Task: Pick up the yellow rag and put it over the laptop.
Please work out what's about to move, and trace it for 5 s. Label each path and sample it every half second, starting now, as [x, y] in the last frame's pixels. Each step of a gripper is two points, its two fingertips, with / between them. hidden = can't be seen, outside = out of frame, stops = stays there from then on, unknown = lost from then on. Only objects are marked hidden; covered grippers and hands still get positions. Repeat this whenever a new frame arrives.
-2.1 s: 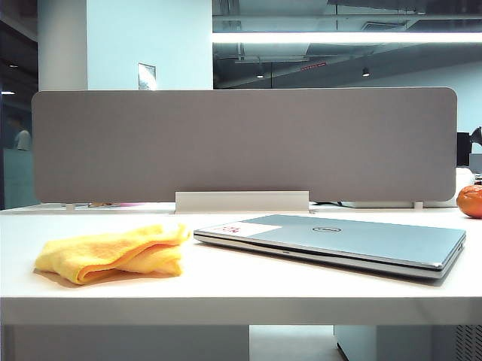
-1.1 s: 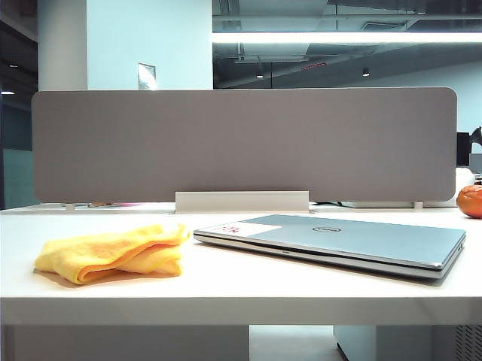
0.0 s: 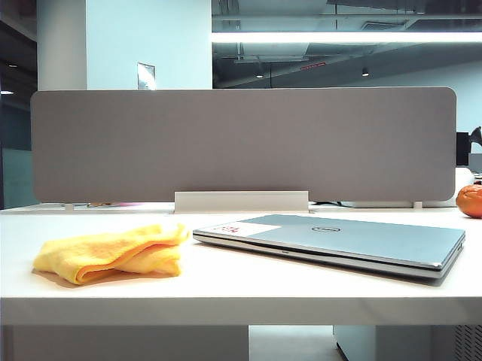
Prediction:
yellow rag: [114, 254] [114, 254] [114, 254] [114, 254] [117, 256] [164, 234] [217, 158] [284, 139] [321, 179] [313, 220] [313, 220]
robot's left gripper: outside outside [65, 174]/[72, 172] [82, 238]/[134, 227] [85, 262]/[136, 254] [151, 253]/[154, 252] [198, 155]/[201, 154] [273, 142]/[276, 141] [306, 184]/[309, 183] [280, 203]/[331, 193] [272, 150]/[323, 134]

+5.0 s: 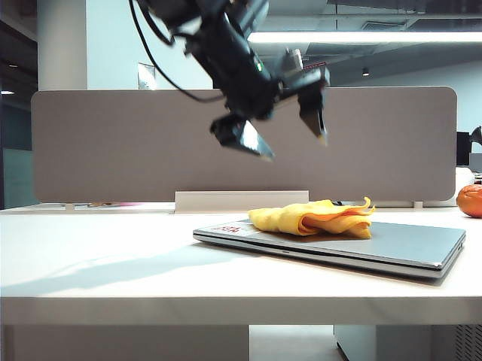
robot's left gripper: [273, 152]/[324, 136] [235, 98]/[237, 97] [203, 81]/[204, 80] [147, 44]/[147, 44] [77, 34]/[78, 33] [60, 35]/[61, 35] outside outside outside outside outside

